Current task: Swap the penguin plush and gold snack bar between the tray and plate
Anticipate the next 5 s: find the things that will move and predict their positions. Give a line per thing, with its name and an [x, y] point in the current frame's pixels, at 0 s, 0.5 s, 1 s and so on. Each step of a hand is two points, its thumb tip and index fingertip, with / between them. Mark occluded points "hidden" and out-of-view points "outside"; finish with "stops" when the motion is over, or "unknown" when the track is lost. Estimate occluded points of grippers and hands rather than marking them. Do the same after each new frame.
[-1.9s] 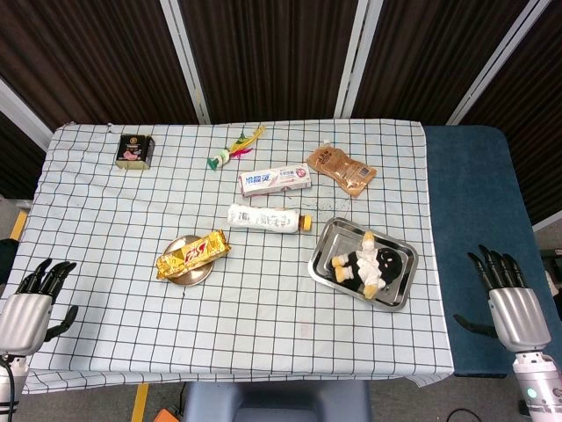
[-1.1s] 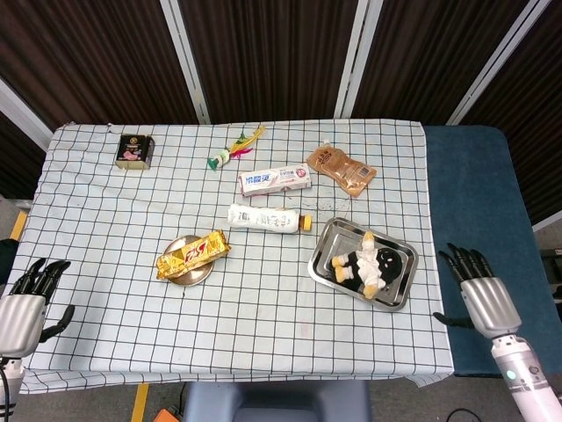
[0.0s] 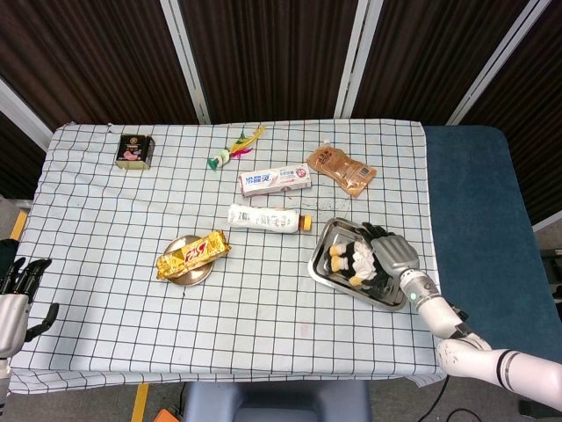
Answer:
black and white penguin plush: [362, 261] [365, 262] [335, 262] [293, 252] [264, 251] [253, 254] stops
left robot hand: [56, 304]/[51, 260] [57, 305]/[52, 261] [55, 304]/[50, 261] [53, 304]/[48, 261] [52, 304]/[48, 261] [54, 305]/[49, 262] [76, 302]/[74, 260] [129, 290]/[132, 244] [165, 287]/[167, 242] [186, 282]/[189, 240] [186, 273]/[186, 242]
right robot hand: [368, 288]/[356, 229] [369, 283]/[363, 239] [343, 281]/[333, 239] [304, 271]/[291, 229] [284, 269]/[268, 220] [302, 272]/[284, 215] [439, 296]/[449, 234] [455, 302]/[474, 240] [457, 306]/[477, 244] [456, 310]/[476, 248] [455, 310]/[475, 249]

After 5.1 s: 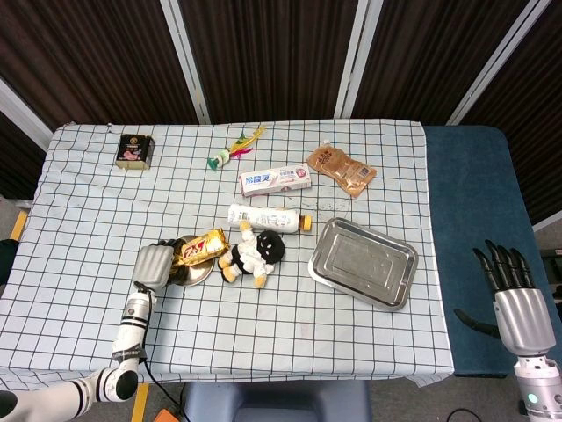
black and white penguin plush: [253, 254] [253, 254] [253, 254] [253, 254] [253, 254] [253, 254] [253, 254] [252, 253] [242, 251] [215, 249] [194, 254]
gold snack bar: [195, 251] [197, 257] [235, 302] [257, 313] stops
left robot hand: [186, 271]/[185, 242] [184, 276]/[184, 248] [220, 317]/[229, 288] [240, 323]/[252, 293] [233, 318]/[251, 280] [236, 291]/[253, 251] [245, 277]/[263, 238] [248, 270]/[263, 239] [239, 267]/[250, 236] [212, 267]/[222, 234] [196, 273]/[200, 239]

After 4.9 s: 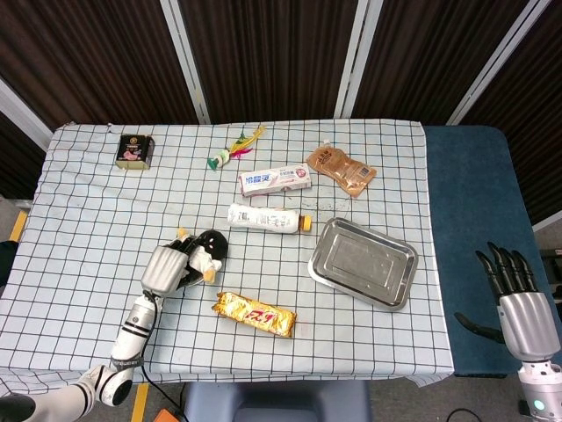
black and white penguin plush: [197, 255] [182, 249] [171, 251] [171, 256] stops
gold snack bar: [255, 315] [255, 315] [255, 315] [255, 315] [255, 315] [255, 315] [255, 315] [255, 315] [254, 315] [254, 314] [279, 290]
left robot hand: [199, 274]/[204, 240] [182, 270]/[185, 236] [168, 270]/[174, 237] [162, 274]/[169, 234] [117, 292]/[119, 247] [79, 301]/[77, 256] [67, 302]/[65, 259] [64, 302]/[62, 261] [63, 303]/[61, 262] [65, 304]/[64, 263] [67, 305]/[67, 264]
right robot hand: [455, 314]/[476, 251] [453, 315]/[474, 252] [453, 314]/[473, 252] [452, 314]/[473, 252] [447, 315]/[462, 252] [405, 321]/[403, 258] [326, 333]/[305, 275] [273, 343]/[248, 290] [266, 340]/[247, 295] [270, 331]/[260, 293] [295, 309]/[290, 272]

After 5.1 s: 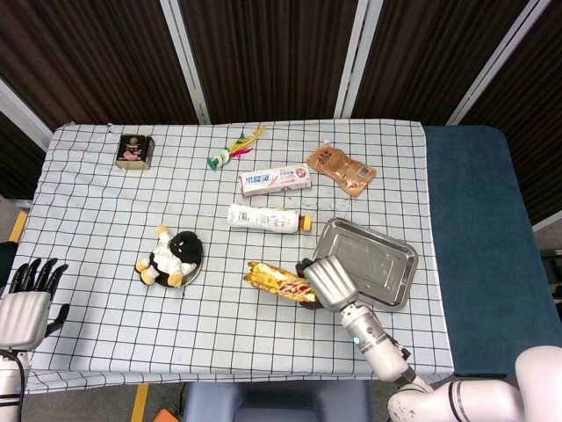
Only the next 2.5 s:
gold snack bar: [285, 284] [362, 258] [379, 267] stops
right robot hand: [300, 303]/[297, 267] [373, 283]/[379, 249] [393, 290]/[393, 240] [426, 290]/[437, 232] [464, 294]/[489, 235] [464, 298]/[487, 238]

